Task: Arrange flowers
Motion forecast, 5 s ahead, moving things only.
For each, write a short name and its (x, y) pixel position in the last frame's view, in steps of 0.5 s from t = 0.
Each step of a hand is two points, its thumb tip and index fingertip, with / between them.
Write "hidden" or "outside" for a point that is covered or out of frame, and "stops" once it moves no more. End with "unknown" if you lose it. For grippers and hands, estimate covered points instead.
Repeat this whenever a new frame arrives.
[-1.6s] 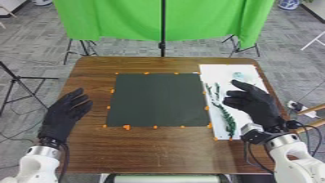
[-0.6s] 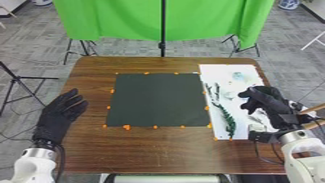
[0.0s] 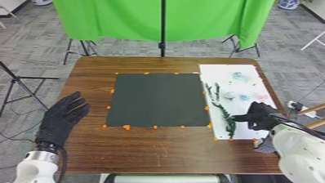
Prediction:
green fern sprig: (227, 120) (227, 120) (227, 120) (227, 118) (225, 112) (224, 106) (178, 105) (144, 106) (134, 109) stops
left hand: (87, 111)/(89, 105) (88, 111)/(90, 105) (89, 111)/(91, 104) (89, 110)/(90, 104) (86, 111)/(88, 105) (84, 111)/(86, 105) (79, 116)/(81, 110) (80, 118)/(82, 112) (84, 118)/(86, 112) (87, 117)/(89, 112) (89, 117)/(91, 111)
right hand: (249, 126)/(231, 118) (242, 129)/(228, 122) (235, 131)/(224, 126) (230, 130)/(222, 127) (228, 124)/(222, 123) (225, 118)/(221, 120) (180, 113)/(177, 114) (147, 114)/(143, 113) (136, 118)/(131, 116) (136, 119)/(130, 117) (135, 121)/(130, 118)

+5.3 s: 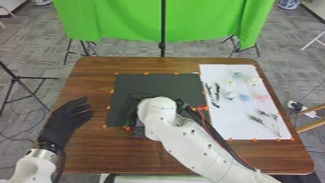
branched sprig with buds: (266, 121) (266, 121) (266, 121) (266, 121) (266, 121) (266, 121) (266, 121) (266, 121) (267, 112) (243, 90) (178, 100)
left hand: (91, 116)/(93, 111) (91, 116)/(93, 111) (91, 116)/(93, 110) (86, 118)/(89, 112) (82, 119)/(84, 114) stops
right hand: (133, 121)/(125, 119) (134, 121)/(127, 118) (137, 120)/(128, 115) (144, 103)/(132, 93) (217, 88)/(201, 78) (277, 102)/(260, 96) (287, 122)/(271, 118) (279, 129)/(266, 125) (275, 122)/(266, 118) (250, 101)/(243, 96) (187, 105)/(181, 102)

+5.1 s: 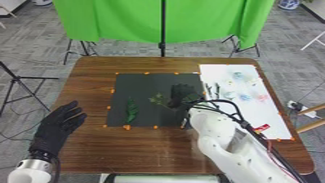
branched sprig with buds: (165, 103) (159, 113) (155, 110) (154, 109) (156, 109) stops
right hand: (174, 108)/(168, 105) (168, 120)/(163, 118) (161, 120)/(155, 118) (160, 119)/(153, 115) (162, 118)/(152, 110) (164, 115)/(153, 104) (169, 107)/(156, 97) (198, 88)/(183, 77) (209, 94)/(201, 88) (214, 96)/(207, 92) (214, 97)/(209, 95)

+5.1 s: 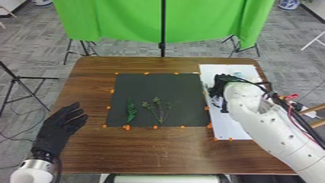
dark forked sprig: (213, 95) (212, 95) (208, 103) (198, 108) (187, 109) (183, 112) (181, 111) stops
right hand: (214, 97)/(210, 95) (212, 100)/(208, 97) (209, 107)/(204, 103) (202, 108)/(198, 104) (193, 107)/(189, 103) (187, 118)/(183, 114) (185, 119)/(180, 115) (186, 119)/(180, 114) (189, 117)/(181, 110) (193, 114)/(183, 104) (220, 101)/(217, 88)

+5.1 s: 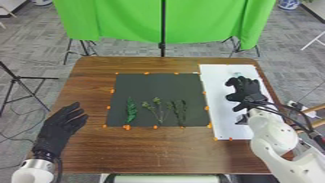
pale mint flower: (232, 98) (233, 100) (207, 98) (153, 98) (116, 107) (114, 112) stops
left hand: (85, 121)/(88, 115) (85, 121)/(87, 116) (80, 117)/(82, 112) (73, 109)/(76, 103) (75, 104)/(79, 99) (80, 103)/(84, 98) (82, 103)/(86, 98) (79, 106)/(83, 100) (70, 111)/(74, 105) stops
right hand: (226, 98)/(226, 84) (231, 108)/(230, 97) (205, 102)/(203, 97) (151, 101)/(149, 95) (114, 111)/(110, 104) (113, 116)/(109, 107) (112, 120)/(109, 106) (128, 107)/(126, 88) (176, 70)/(176, 53) (238, 88)/(240, 75) (241, 103)/(245, 95)

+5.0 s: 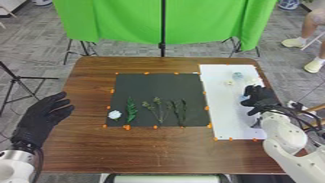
blue flower: (245, 98) (222, 93) (163, 82) (131, 87) (128, 90) hidden (133, 93) stops
pink flower: hidden hidden (262, 98) (262, 98) (262, 98) (262, 98) (262, 98) (262, 98) (262, 98) (259, 97) (254, 95)
left hand: (71, 112)/(74, 107) (71, 112)/(74, 107) (74, 112)/(77, 106) (80, 108)/(83, 102) (84, 106)/(88, 100) (84, 105)/(88, 99) (81, 108)/(84, 102) (79, 112)/(82, 105) (78, 115)/(80, 108) stops
right hand: (241, 103)/(245, 95) (222, 96)/(222, 90) (166, 86)/(162, 78) (133, 91)/(128, 82) (131, 93)/(125, 83) (131, 90)/(125, 77) (141, 86)/(137, 67) (198, 89)/(198, 73) (254, 92)/(259, 79) (257, 99)/(262, 89) (255, 99)/(257, 92)

